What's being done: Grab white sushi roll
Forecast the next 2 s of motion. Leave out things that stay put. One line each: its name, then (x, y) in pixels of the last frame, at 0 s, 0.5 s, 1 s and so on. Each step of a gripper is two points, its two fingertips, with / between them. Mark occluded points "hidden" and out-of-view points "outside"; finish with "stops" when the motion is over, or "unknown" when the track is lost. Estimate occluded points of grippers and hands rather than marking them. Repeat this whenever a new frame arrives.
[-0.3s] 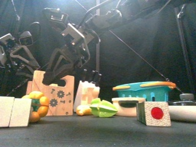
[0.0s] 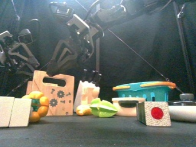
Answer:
left gripper: (39, 65)/(34, 74) (33, 63)/(29, 67) (25, 67)/(21, 66) (9, 92)/(4, 90) (4, 106)/(0, 103)
right gripper: (51, 76)/(48, 74) (63, 65)/(61, 63) (78, 57)/(76, 55) (102, 64)/(99, 62) (106, 68)/(103, 66)

